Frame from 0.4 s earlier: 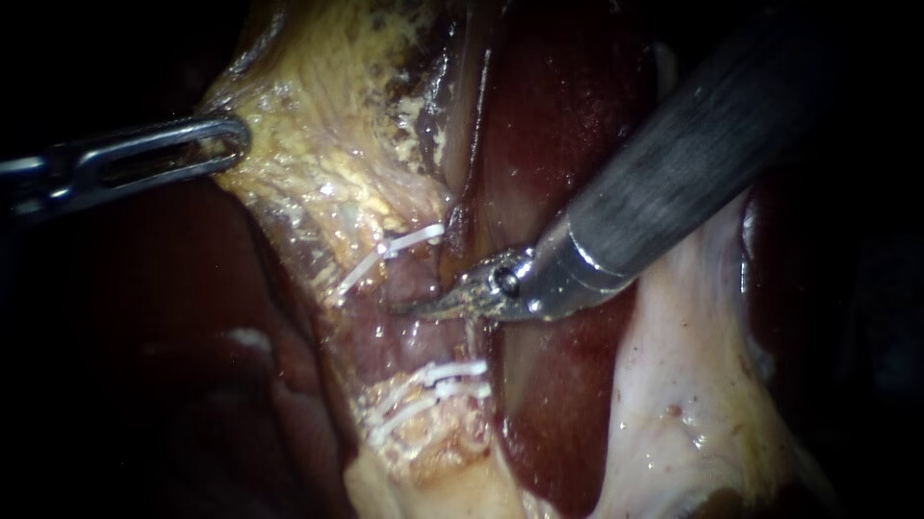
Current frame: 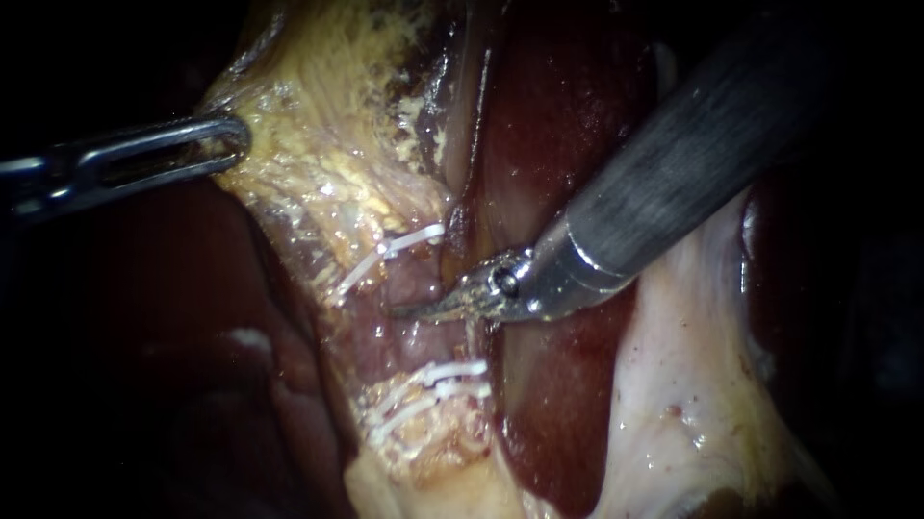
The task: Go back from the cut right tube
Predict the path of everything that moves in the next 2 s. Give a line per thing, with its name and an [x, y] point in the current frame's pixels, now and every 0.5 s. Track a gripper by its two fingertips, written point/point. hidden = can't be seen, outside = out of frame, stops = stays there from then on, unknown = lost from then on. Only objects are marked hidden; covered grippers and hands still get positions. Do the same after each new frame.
yellowish gallbladder tissue: [344, 127] [344, 127] [344, 127] [344, 127] [366, 131]
left gripper: [245, 130]/[243, 148] [245, 130]/[243, 148] [245, 130]/[243, 148] [245, 130]/[243, 148] [284, 146]/[282, 165]
right gripper: [393, 311]/[391, 316] [409, 298]/[388, 336] [435, 314]/[424, 376] [530, 263]/[539, 335] [561, 244]/[576, 321]

